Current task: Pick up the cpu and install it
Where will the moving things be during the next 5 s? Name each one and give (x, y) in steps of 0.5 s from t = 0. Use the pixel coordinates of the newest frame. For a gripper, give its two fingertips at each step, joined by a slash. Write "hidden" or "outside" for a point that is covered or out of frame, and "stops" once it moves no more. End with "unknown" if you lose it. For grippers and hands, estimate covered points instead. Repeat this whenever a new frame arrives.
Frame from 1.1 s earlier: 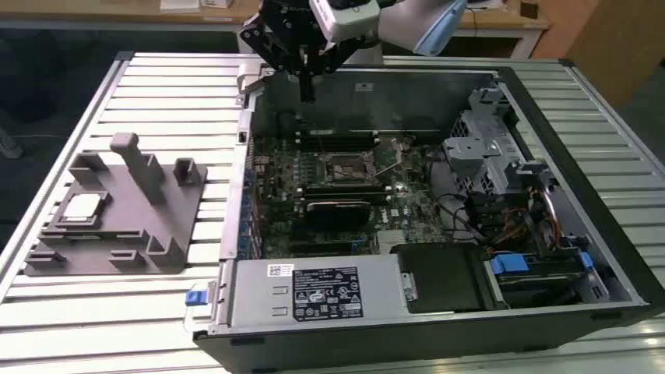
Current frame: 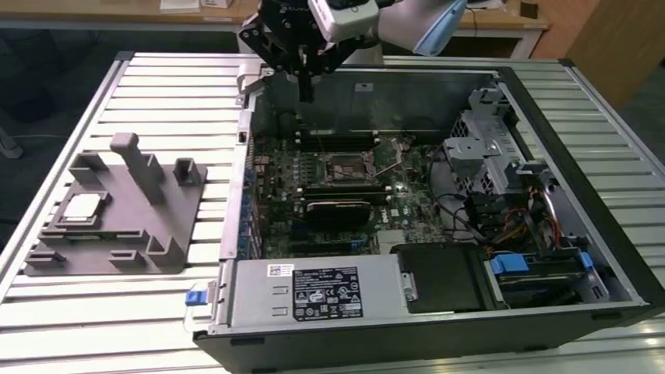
gripper: (305, 98)/(305, 97) (302, 98)/(301, 98) (297, 98)/(296, 98) (290, 98)/(290, 98) (282, 98)/(281, 98) (271, 98)/(271, 98) (261, 99)/(261, 99) (252, 100)/(251, 100) (243, 101)/(242, 101) (233, 102)/(233, 102) (225, 103)/(224, 103)

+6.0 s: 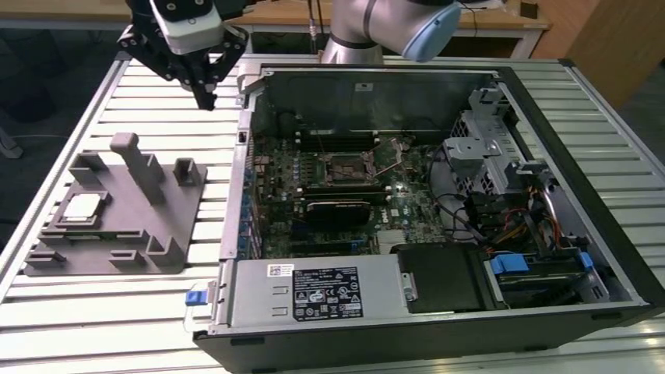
gripper: (207, 105)/(206, 105) (199, 106)/(199, 106) (192, 108)/(192, 108) (187, 110)/(186, 110) (181, 112)/(180, 112) (175, 114)/(175, 114) (169, 116)/(168, 116) (163, 118)/(163, 118) (157, 120)/(157, 120) (151, 121)/(150, 121) (143, 123)/(143, 123)

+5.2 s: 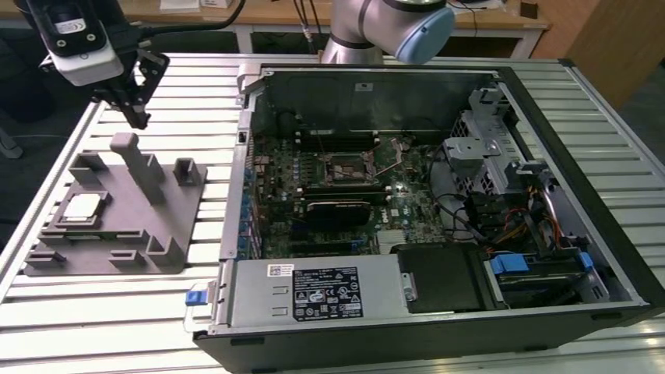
gripper: (141, 124)/(140, 124) (133, 125)/(133, 125) (126, 127)/(126, 127) (119, 128)/(119, 128) (112, 130)/(112, 130) (106, 132)/(106, 132) (101, 134)/(100, 134) (95, 136)/(95, 136) (91, 138)/(90, 138) (88, 140)/(87, 140) (85, 143)/(85, 143)

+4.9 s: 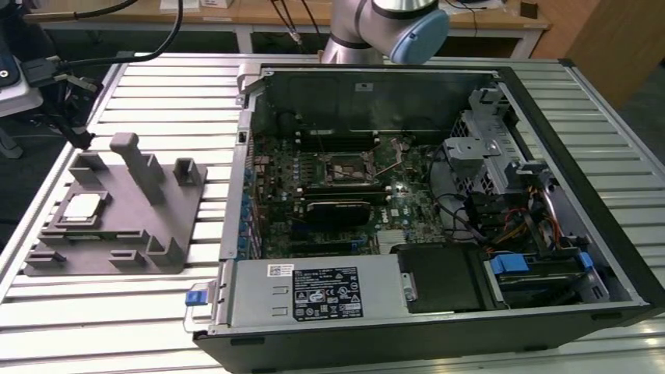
gripper: (86, 142)/(85, 142) (83, 145)/(83, 145) (81, 148)/(81, 148) (79, 151)/(79, 151) (77, 153)/(77, 153) (76, 154)/(76, 154) (76, 154)/(76, 154) (76, 154)/(76, 154) (74, 155)/(74, 155) stops

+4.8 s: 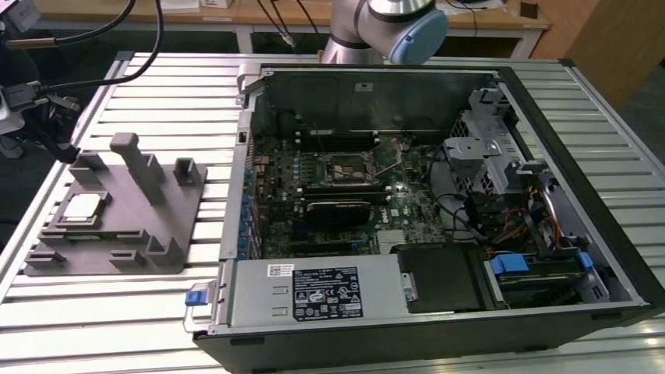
gripper: (71, 157)/(71, 157) (71, 159)/(70, 159) (70, 161)/(70, 161) (70, 163)/(70, 163) (70, 164)/(70, 164) (72, 168)/(72, 168) (74, 172)/(73, 172) (74, 177)/(74, 177) (75, 181)/(75, 181) (76, 186)/(75, 186) (77, 191)/(77, 191)

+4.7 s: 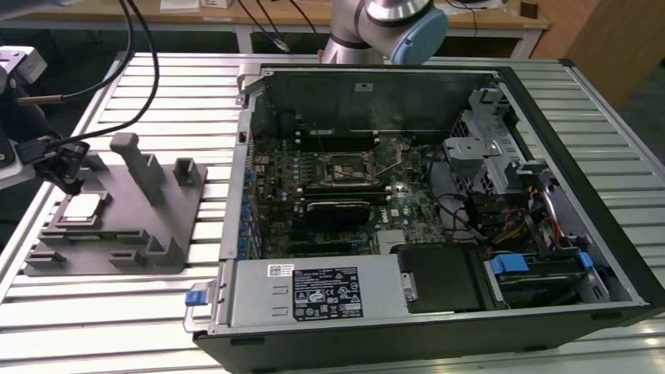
gripper: (76, 188)/(76, 188) (77, 193)/(77, 193) (79, 195)/(78, 195) (79, 196)/(79, 196) (79, 198)/(79, 198) (80, 200)/(80, 200) stops

